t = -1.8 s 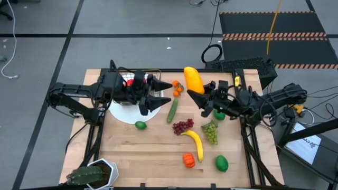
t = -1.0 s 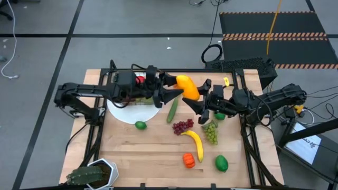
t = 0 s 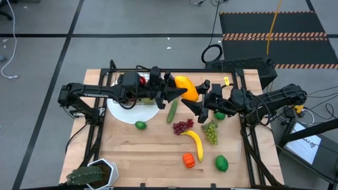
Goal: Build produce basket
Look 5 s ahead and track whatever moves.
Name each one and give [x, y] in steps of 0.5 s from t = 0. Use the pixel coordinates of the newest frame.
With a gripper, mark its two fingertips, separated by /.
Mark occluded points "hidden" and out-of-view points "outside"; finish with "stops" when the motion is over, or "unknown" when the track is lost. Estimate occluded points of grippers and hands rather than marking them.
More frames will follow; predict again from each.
yellow-orange mango: [186, 88] [170, 75] [156, 74] [149, 75] [147, 88] [141, 96] stops
robot's left gripper: [188, 83]/[187, 90] [172, 68]/[170, 75] [149, 70]/[153, 76] [150, 74]/[154, 80] [146, 83]/[151, 89] [138, 85]/[145, 93] [140, 83]/[146, 87] stops
robot's right gripper: [182, 98]/[184, 88] [180, 102]/[185, 90] [180, 105]/[186, 95] [188, 113]/[191, 102] [207, 100]/[211, 88] [209, 98]/[213, 85] [200, 94]/[206, 94] [193, 100]/[198, 103] [189, 121]/[196, 122] [195, 147]/[205, 147] [196, 150]/[206, 149]

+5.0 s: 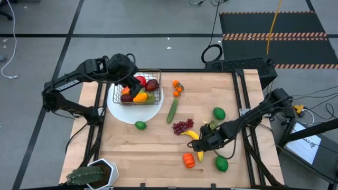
yellow banana: [197, 143] [197, 143] [195, 140] [192, 136] [191, 132] [194, 110] [200, 91] [200, 88] [200, 84] [201, 81] [202, 79]
robot's left gripper: [140, 83]/[143, 87] [143, 93]/[146, 97] [145, 104]/[148, 108] [149, 107]/[151, 111] [149, 105]/[151, 109] [154, 87]/[156, 92] [155, 80]/[158, 85] stops
robot's right gripper: [196, 150]/[206, 149] [195, 150]/[206, 148] [198, 148]/[203, 147] [195, 147]/[200, 145] [191, 140]/[194, 139] [193, 117]/[195, 116] [198, 97]/[199, 94] [198, 92]/[200, 86] [198, 89]/[200, 84] [198, 87]/[200, 86] [198, 86]/[199, 87]

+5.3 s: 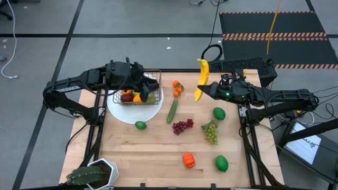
yellow banana: [202, 79] [195, 82] [189, 85] [183, 87] [180, 84] [170, 80] [150, 74] [137, 73] [127, 74] [127, 80] [128, 81]
robot's left gripper: [156, 82]/[159, 86] [161, 70]/[164, 81] [176, 72]/[178, 83] [191, 75]/[192, 86] [191, 77]/[191, 82] [178, 65]/[179, 70] [158, 65]/[160, 70] [139, 64]/[142, 68] [132, 67]/[135, 71] [131, 73]/[135, 77] [130, 74]/[134, 78]
robot's right gripper: [198, 86]/[199, 87] [195, 84]/[197, 83] [184, 87]/[186, 84] [181, 92]/[182, 89] [181, 92]/[182, 89] [184, 94]/[186, 87] [191, 96]/[193, 89] [192, 96]/[194, 89] [192, 93]/[195, 86] [192, 89]/[196, 83] [192, 89]/[196, 83]

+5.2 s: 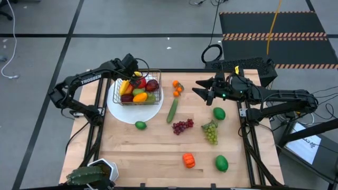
robot's left gripper: [129, 73]/[135, 79] [129, 65]/[136, 71] [136, 69]/[141, 73] [134, 71]/[138, 75] [136, 79]/[139, 83] [139, 88]/[142, 92] [142, 98]/[144, 102] [141, 100]/[143, 105] [138, 105]/[140, 111] [137, 109]/[139, 115] [137, 109]/[139, 114]
robot's right gripper: [192, 88]/[196, 82] [193, 84]/[197, 79] [193, 83]/[197, 79] [189, 87]/[192, 86] [188, 111]/[190, 109] [197, 129]/[202, 126] [196, 140]/[201, 137] [191, 156]/[199, 152] [185, 168]/[196, 165] [182, 165]/[193, 161] [184, 163]/[196, 158]

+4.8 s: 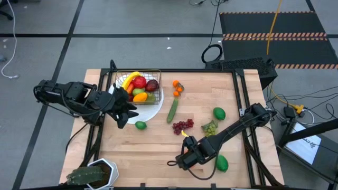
orange bell pepper: [189, 160] [191, 159] [193, 159] [189, 160] [176, 141] [176, 105] [182, 86] [180, 87] [179, 88] [178, 88] [176, 86]
robot's left gripper: [137, 109]/[139, 114] [137, 109]/[139, 114] [137, 108]/[139, 114] [137, 108]/[139, 114] [132, 107]/[135, 112] [131, 103]/[134, 108] [131, 100]/[135, 104] stops
robot's right gripper: [183, 161]/[197, 155] [186, 160]/[198, 154] [188, 161]/[198, 155] [185, 162]/[193, 158] [169, 144]/[176, 141] [173, 104]/[178, 100] [181, 91]/[183, 81] [179, 94]/[180, 81] [179, 93]/[180, 83] [177, 90]/[180, 86] [176, 84]/[179, 83]

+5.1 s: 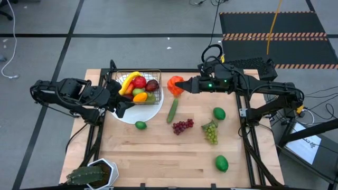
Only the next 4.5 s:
orange bell pepper: [176, 85] [167, 80] [159, 75] [152, 73] [151, 79] [150, 84] [152, 85] [153, 88] stops
robot's left gripper: [132, 101]/[135, 105] [131, 101]/[134, 104] [112, 95]/[116, 99] [100, 86]/[103, 91] [99, 84]/[102, 88] [99, 83]/[102, 87] [99, 81]/[102, 85] [103, 80]/[106, 84] [108, 82]/[112, 87] [115, 85]/[118, 90]
robot's right gripper: [176, 84]/[179, 83] [174, 78]/[178, 77] [160, 71]/[164, 70] [149, 70]/[154, 69] [147, 76]/[153, 72] [148, 86]/[153, 81] [149, 86]/[156, 80] [150, 83]/[157, 77] [158, 86]/[165, 79] [174, 84]/[182, 76]

